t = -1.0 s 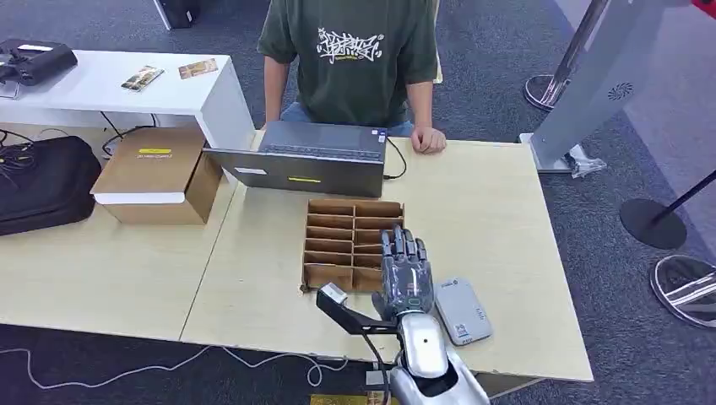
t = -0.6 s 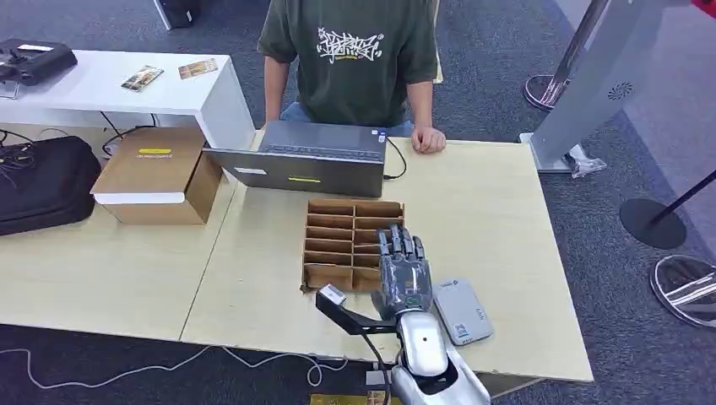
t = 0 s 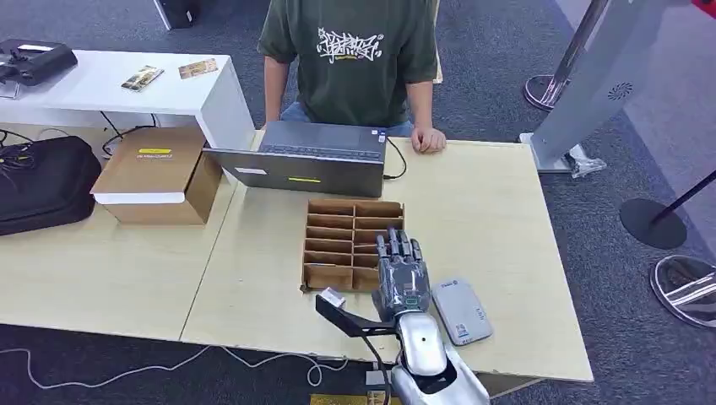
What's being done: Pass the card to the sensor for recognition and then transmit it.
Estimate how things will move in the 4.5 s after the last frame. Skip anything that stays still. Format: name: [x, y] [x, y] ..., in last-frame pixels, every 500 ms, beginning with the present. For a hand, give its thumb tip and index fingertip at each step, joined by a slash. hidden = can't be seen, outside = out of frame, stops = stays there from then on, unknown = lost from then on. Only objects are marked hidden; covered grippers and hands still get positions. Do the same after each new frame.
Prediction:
small brown card: hidden hidden hidden hidden hidden [439, 215] [437, 178] [419, 124] [408, 112] [399, 110]
five-fingered robot hand: [376, 291]/[380, 237] [380, 282]/[382, 255] [385, 270]/[386, 257] [390, 252]/[394, 238] [411, 235]/[418, 220] [441, 214]/[450, 200] [439, 175]/[447, 162] [417, 122]/[428, 108] [407, 110]/[419, 87] [400, 110]/[413, 74]
human hand on image right: [415, 147]/[423, 150] [415, 147]/[423, 150] [416, 147]/[423, 150] [417, 147]/[424, 151] [413, 141]/[420, 146] [404, 122]/[408, 130] [399, 107]/[404, 117] [396, 105]/[407, 116] [390, 108]/[404, 116] [383, 112]/[399, 118]

